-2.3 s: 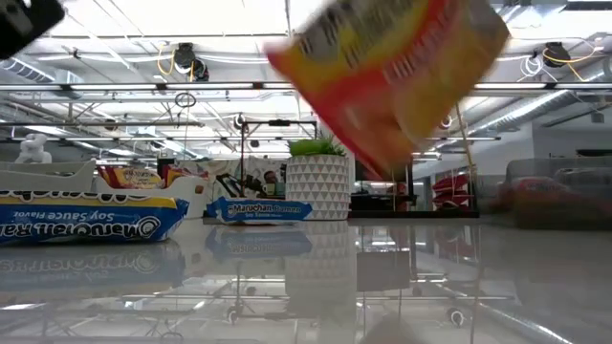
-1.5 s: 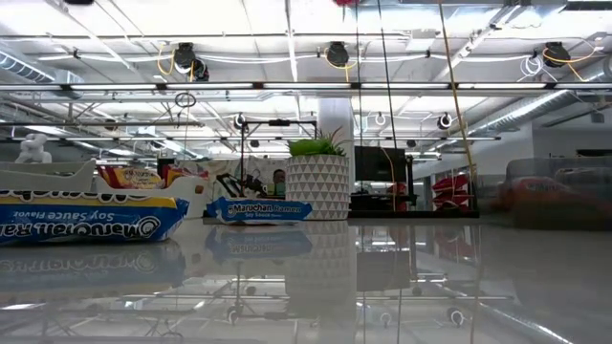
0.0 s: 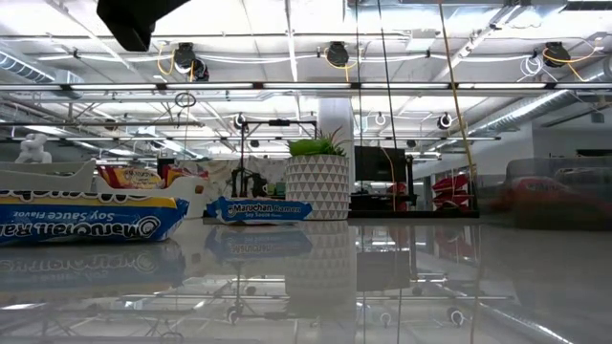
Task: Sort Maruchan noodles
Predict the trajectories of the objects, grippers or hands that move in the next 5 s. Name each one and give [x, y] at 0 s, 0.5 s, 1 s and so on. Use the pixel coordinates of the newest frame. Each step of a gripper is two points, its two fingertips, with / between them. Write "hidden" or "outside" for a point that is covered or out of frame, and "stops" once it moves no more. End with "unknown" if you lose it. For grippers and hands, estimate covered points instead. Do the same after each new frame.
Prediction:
red and yellow chicken ramen packet: hidden [286, 0] [282, 0] [281, 4] [275, 21] [269, 39] [231, 82] [185, 130] [174, 131] [172, 129] [170, 128]
robot's left gripper: outside outside outside outside [250, 3]/outside [225, 54]/[217, 38] [171, 113]/[159, 98] [128, 149]/[112, 138] [113, 147]/[94, 135] [114, 148]/[95, 137] [112, 140]/[92, 129]
robot's right gripper: outside outside outside outside outside outside outside [225, 3]/[243, 39] [221, 3]/[243, 48] [197, 60]/[219, 92] [178, 67]/[200, 107]

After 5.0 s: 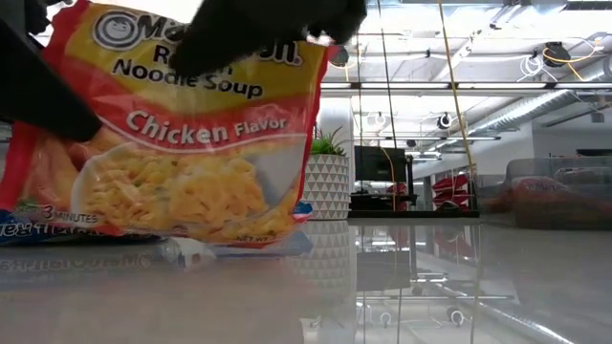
red and yellow chicken ramen packet: [170, 128] [157, 114] [169, 117] [246, 97] [355, 16] [430, 32] [480, 80] [516, 112] [543, 127] [560, 143] [567, 153]
robot's left gripper: [112, 140]/[92, 129] [105, 133]/[81, 121] [110, 136]/[77, 108] [135, 144]/[70, 80] [153, 141]/[91, 90] [165, 166]/[86, 127] [170, 193]/[111, 174] [171, 192]/[111, 174] [175, 190]/[112, 178] [175, 190]/[114, 175] [180, 186]/[120, 171]
robot's right gripper: [178, 67]/[200, 107] [176, 92]/[189, 115] [180, 98]/[190, 116] [269, 66]/[268, 83] outside [432, 27]/[430, 34] [473, 67]/[473, 71] [514, 93]/[518, 93] [544, 103]/[548, 103] [563, 124]/[563, 122] [565, 125]/[563, 121]

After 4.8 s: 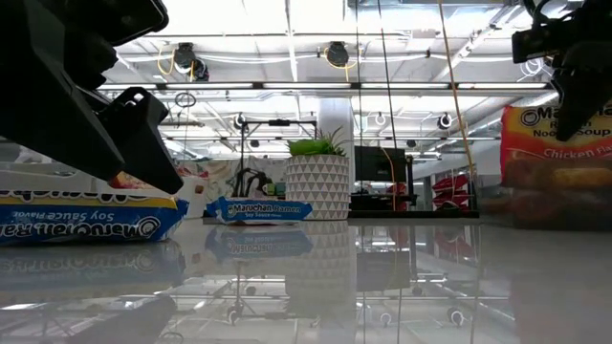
robot's left gripper: [178, 186]/[116, 170] [189, 187]/[137, 172] [211, 177]/[172, 155] [212, 177]/[172, 155] [212, 177]/[172, 155] [212, 177]/[171, 156] [209, 178]/[168, 154] [209, 177]/[168, 154] [196, 208]/[165, 203] [182, 195]/[139, 200] [173, 197]/[128, 202]
robot's right gripper: [562, 125]/[560, 122] [560, 120]/[562, 113] [532, 111]/[535, 103] [539, 111]/[543, 104] [543, 114]/[544, 111] [535, 99]/[535, 99] [516, 87]/[514, 88] [506, 85]/[506, 86] outside outside [434, 20]/[433, 29]

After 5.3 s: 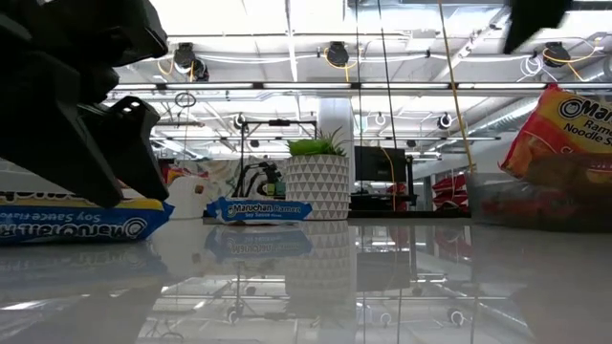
red and yellow chicken ramen packet: [570, 144] [570, 144] [568, 153] [567, 168] [568, 170] [563, 164] [563, 161] [572, 168] [572, 168] [578, 167] [579, 167]
robot's left gripper: [165, 198]/[118, 201] [163, 198]/[116, 199] [166, 196]/[115, 199] [168, 198]/[117, 201] [170, 199]/[123, 200] [161, 199]/[110, 199] [173, 199]/[129, 200] [175, 197]/[132, 196] [180, 190]/[139, 183] [173, 189]/[125, 181] [194, 175]/[153, 161]
robot's right gripper: [504, 36]/[503, 39] outside [558, 106]/[558, 106] [549, 132]/[549, 132] [574, 120]/[574, 120] [587, 143]/[587, 143] [575, 144]/[575, 144] [586, 126]/[586, 126] [564, 127]/[564, 127] [574, 137]/[574, 137] [556, 147]/[556, 147]

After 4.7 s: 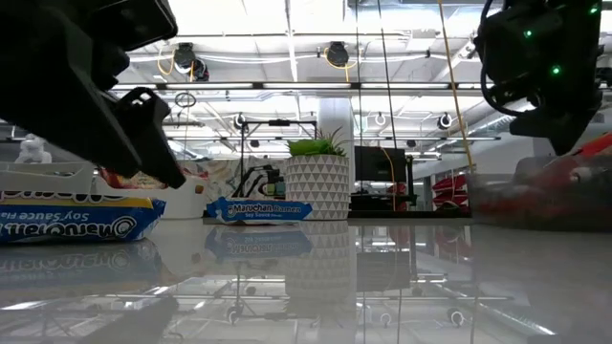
robot's left gripper: [181, 182]/[135, 170] [196, 174]/[152, 162] [198, 154]/[153, 118] [183, 153]/[124, 130] [157, 145]/[113, 117] [122, 73]/[61, 14] [109, 86]/[52, 31] [81, 90]/[5, 34] [66, 98]/outside [71, 107]/[3, 66] [87, 107]/[25, 76]
robot's right gripper: [563, 144]/[563, 144] [525, 137]/[525, 137] [356, 48]/[356, 48] [295, 29]/[295, 29] [268, 52]/[268, 52] [268, 52]/[268, 52] outside [140, 47]/[140, 47] [161, 67]/[161, 67] [184, 98]/[184, 98] [170, 79]/[189, 109]

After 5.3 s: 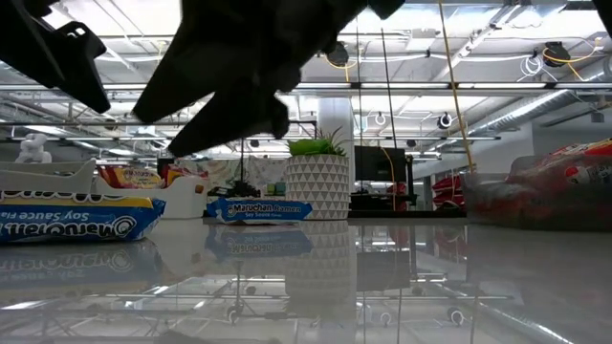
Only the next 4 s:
robot's left gripper: [105, 111]/[55, 85] [111, 114]/[64, 90] [77, 90]/[2, 31] [41, 83]/outside [54, 93]/outside [81, 64]/outside [90, 60]/[10, 24] [92, 61]/[20, 23] [101, 59]/[41, 24]
robot's right gripper: [144, 112]/[176, 146] [146, 140]/[183, 163] [142, 131]/[186, 156] [154, 165]/[192, 177] [162, 193]/[190, 206] [148, 232]/[179, 240] [134, 237]/[165, 236] [151, 247]/[173, 244] [172, 234]/[173, 234]

